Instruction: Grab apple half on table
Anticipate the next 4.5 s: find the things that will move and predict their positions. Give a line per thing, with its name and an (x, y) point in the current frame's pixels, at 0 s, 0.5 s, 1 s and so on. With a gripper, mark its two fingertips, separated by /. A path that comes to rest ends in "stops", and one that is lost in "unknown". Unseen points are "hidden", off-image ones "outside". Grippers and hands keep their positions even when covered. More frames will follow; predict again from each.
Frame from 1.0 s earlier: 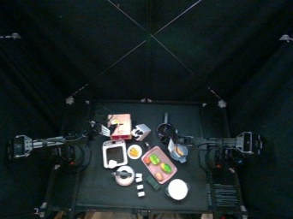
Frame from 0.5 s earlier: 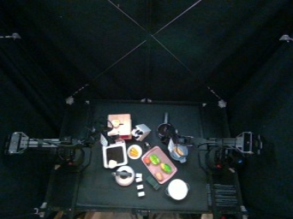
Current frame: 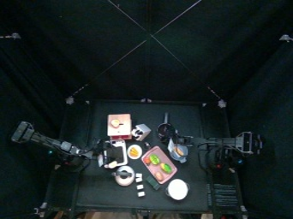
apple half: (113, 164) (112, 165) (112, 166) (111, 168) (107, 174) stops
left gripper: (110, 161)/(113, 154) (110, 164)/(112, 156) (110, 167)/(112, 158) (109, 170)/(110, 161) (108, 175)/(109, 166) (107, 177)/(108, 169) (106, 178)/(108, 170) stops

